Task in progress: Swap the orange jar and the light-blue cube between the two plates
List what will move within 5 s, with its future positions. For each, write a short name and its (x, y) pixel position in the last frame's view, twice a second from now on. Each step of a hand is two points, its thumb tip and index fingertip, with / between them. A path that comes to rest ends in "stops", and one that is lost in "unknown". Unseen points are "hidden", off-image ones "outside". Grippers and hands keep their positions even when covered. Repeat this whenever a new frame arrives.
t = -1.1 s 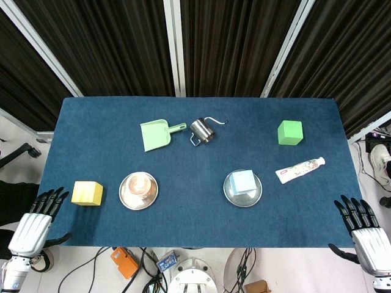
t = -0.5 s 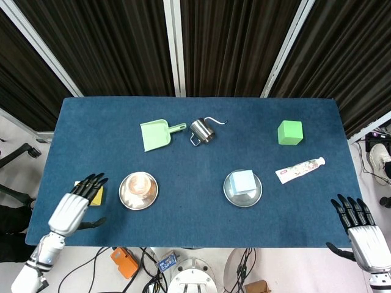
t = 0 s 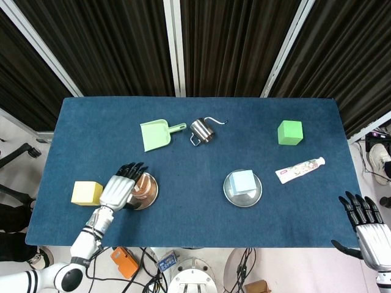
orange jar: (140, 186) (147, 180) (174, 162) (181, 162) stops
light-blue cube: (243, 183) (243, 183) (243, 183) (243, 183) (243, 183) (241, 183) (228, 190) (197, 207) stops
left robot hand: (140, 204)/(147, 167) (150, 191)/(150, 165) (175, 175)/(178, 147) (184, 184)/(191, 147) (122, 195)/(123, 153) (98, 204)/(96, 161) (95, 204)/(91, 162) (90, 204)/(84, 160) (88, 201)/(82, 158) (85, 199)/(77, 156) (83, 199)/(75, 156)
right robot hand: (332, 241)/(339, 197) (332, 242)/(340, 198) (333, 239)/(341, 194) (316, 234)/(318, 190) (268, 208)/(255, 170) (242, 196)/(229, 165) (232, 203)/(218, 179) (205, 221)/(184, 193) (196, 204)/(178, 166) (183, 184)/(174, 147) (178, 176)/(172, 146)

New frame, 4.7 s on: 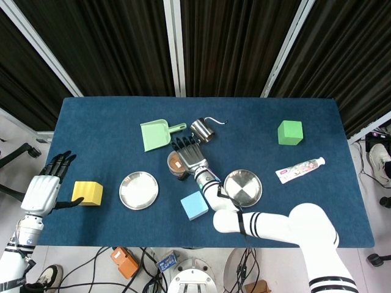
orange jar: (179, 163) (181, 163) (224, 171) (240, 182) (243, 183) stops
light-blue cube: (194, 206) (194, 206) (194, 206) (194, 206) (194, 206) (194, 206) (194, 206) (194, 205) (165, 194) (137, 186) (138, 187)
left robot hand: (83, 198)/(76, 156) (82, 199)/(75, 156) (88, 204)/(82, 160) (93, 206)/(88, 163) (113, 218)/(114, 174) (162, 234)/(173, 191) (194, 230)/(206, 191) (196, 220)/(206, 189) (167, 206)/(172, 180) (141, 199)/(144, 168) (123, 208)/(126, 168)
right robot hand: (179, 178)/(172, 143) (178, 175)/(171, 148) (220, 183)/(213, 157) (236, 194)/(228, 168) (247, 204)/(237, 166) (296, 215)/(303, 174) (319, 224)/(332, 180) (319, 225)/(331, 181) (320, 225)/(331, 181) (319, 226)/(331, 182) (321, 229)/(335, 185)

